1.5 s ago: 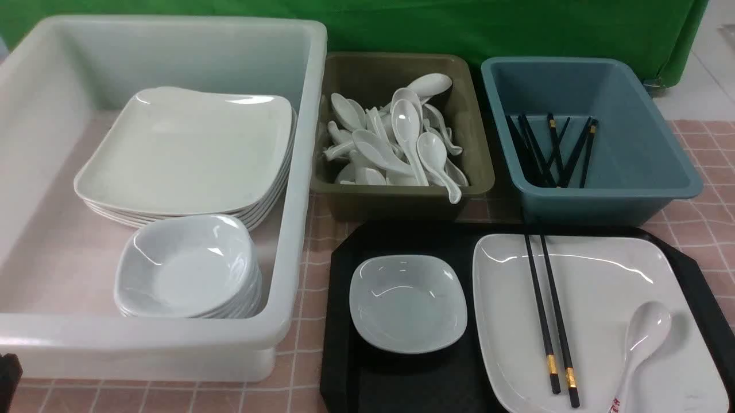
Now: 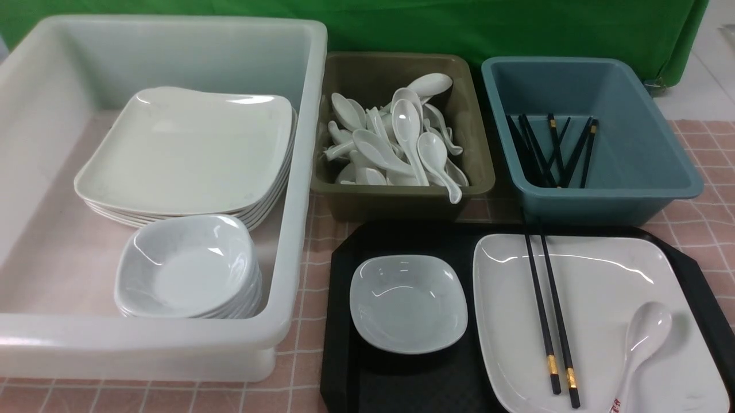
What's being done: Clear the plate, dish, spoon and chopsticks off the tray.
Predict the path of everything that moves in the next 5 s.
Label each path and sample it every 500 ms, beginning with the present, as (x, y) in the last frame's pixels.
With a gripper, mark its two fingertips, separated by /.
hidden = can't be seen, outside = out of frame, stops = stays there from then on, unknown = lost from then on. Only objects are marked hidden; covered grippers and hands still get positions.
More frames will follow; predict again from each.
white spoon with red marking: (641, 351) (641, 351) (641, 351) (640, 352) (625, 311) (570, 224) (489, 167) (440, 133) stops
pair of black chopsticks: (551, 314) (551, 314) (551, 314) (551, 314) (551, 314) (551, 314) (551, 314) (551, 314) (551, 314) (565, 312) (599, 305)
robot's left gripper: outside (132, 219)/(133, 219) (407, 289)/(407, 289) (480, 316)/(481, 316) (482, 309)/(483, 310) (334, 112)/(335, 112) (275, 122)/(276, 123) (337, 161)/(337, 162) (409, 287)/(410, 287) (460, 334)/(461, 335) (464, 330)/(464, 331)
robot's right gripper: outside outside (692, 373)/(704, 374) (602, 366)/(653, 375) (616, 377)/(631, 379) (517, 134)/(529, 137) (412, 89)/(434, 96) (490, 44)/(495, 45) (566, 288)/(614, 279) (535, 343)/(579, 334) (579, 349)/(595, 345)

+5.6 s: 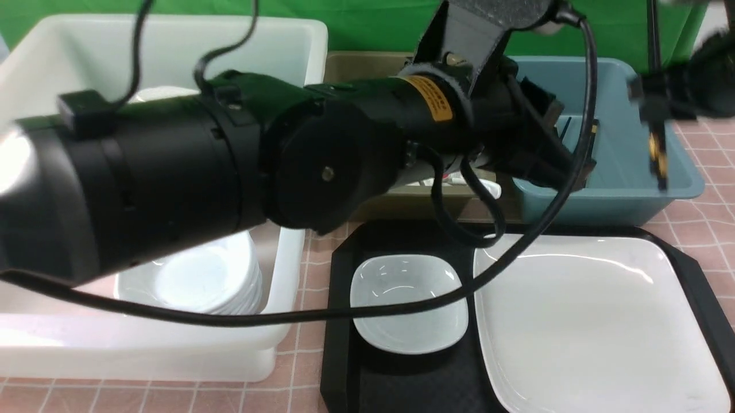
pair of black chopsticks: (656, 89) (580, 94) (568, 147) stops
small white dish: (408, 303) (408, 303) (408, 303) (408, 303) (408, 303) (408, 307) (409, 318) (419, 291) (317, 195) (164, 192) (173, 259)
robot's left gripper: (553, 112)/(554, 112) (480, 136)/(481, 136) (427, 256)/(428, 256) (402, 270)/(403, 271) (380, 243)/(398, 259) (374, 259)/(401, 288) (374, 287)/(386, 298) (398, 247)/(400, 248) (283, 92)/(286, 93) (100, 218)/(103, 216) (74, 212)/(118, 196)
robot's right gripper: (640, 114)/(657, 113) (568, 121)/(581, 121) (632, 125)/(641, 124) (672, 196)/(675, 195) (663, 309)/(665, 308) (661, 298)/(663, 297) (661, 289)/(663, 288) (658, 281)/(660, 280) (527, 204)/(528, 201) (368, 199)/(370, 196) (493, 190)/(495, 187)

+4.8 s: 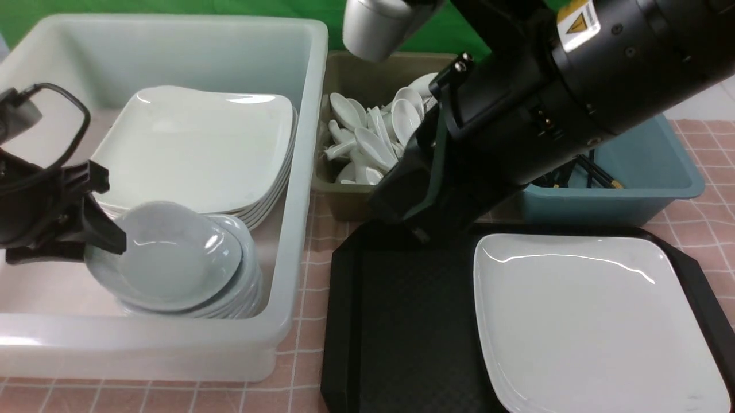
small white dish: (163, 256) (184, 262) stops
large white square plate: (597, 328) (597, 328) (600, 328) (611, 328) (623, 328) (627, 326) (599, 315) (571, 304) (539, 310) (529, 313) (559, 333)
robot's left gripper: (102, 250)/(126, 238) (206, 137)/(214, 136) (483, 367)/(503, 376) (487, 377)/(542, 388) (516, 379)/(522, 380) (509, 336)/(512, 337) (474, 290)/(477, 291) (479, 266)/(482, 267) (472, 227)/(475, 228) (459, 224)/(461, 225) (464, 256)/(466, 256)
robot's right gripper: (384, 204)/(386, 201) (645, 175)/(648, 173) outside outside outside outside outside outside outside stops

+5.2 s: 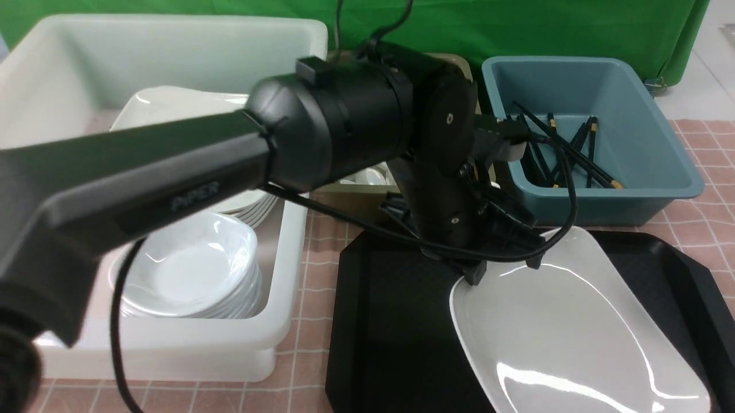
large white square plate: (574, 343) (590, 361) (593, 363) (596, 363) (611, 353) (597, 349) (551, 317) (522, 286) (514, 254) (451, 149) (242, 55)
robot's left gripper: (477, 271)/(479, 272) (472, 313)/(474, 313) (437, 333)/(472, 346) (444, 350)/(477, 362) (475, 344)/(484, 346) (490, 297)/(493, 298) (446, 240)/(449, 240) (452, 168)/(455, 169) (461, 127)/(465, 127) (424, 17)/(427, 17) outside
robot's right gripper: outside outside outside outside outside outside outside outside outside outside (550, 138)/(552, 135)

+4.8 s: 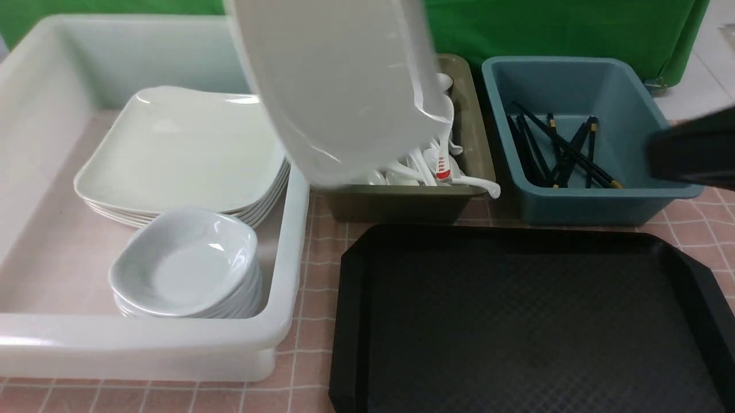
large white square plate: (334, 52) (103, 60) (129, 88) (154, 116) (176, 140) (184, 146) stops
robot's left gripper: outside outside (19, 6)/(22, 3) (42, 69)/(44, 68) (55, 137)/(58, 135) (61, 169)/(73, 161) (64, 41)/(75, 36) outside (38, 295)/(38, 295) (62, 311)/(63, 312) (60, 310)/(61, 311)
robot's right gripper: (657, 152)/(659, 150) (438, 144)/(441, 141) (392, 150)/(395, 147) (394, 149)/(397, 147) (393, 147)/(396, 145) (385, 144)/(388, 142) (509, 42)/(512, 40) outside outside outside outside

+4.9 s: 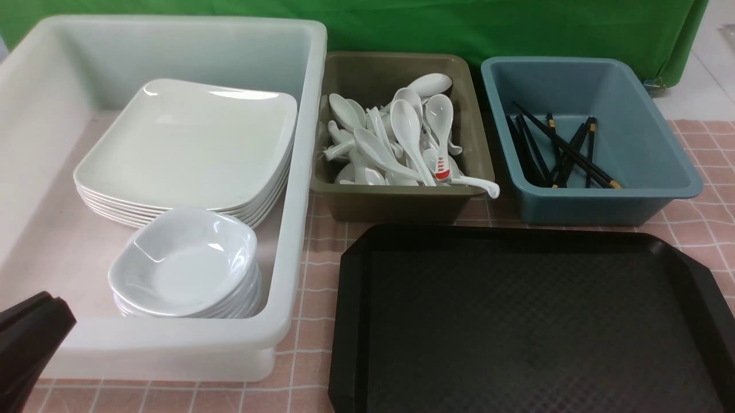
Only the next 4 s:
robot's left gripper: (60, 310)/(61, 311) outside (17, 365)/(19, 365) stops

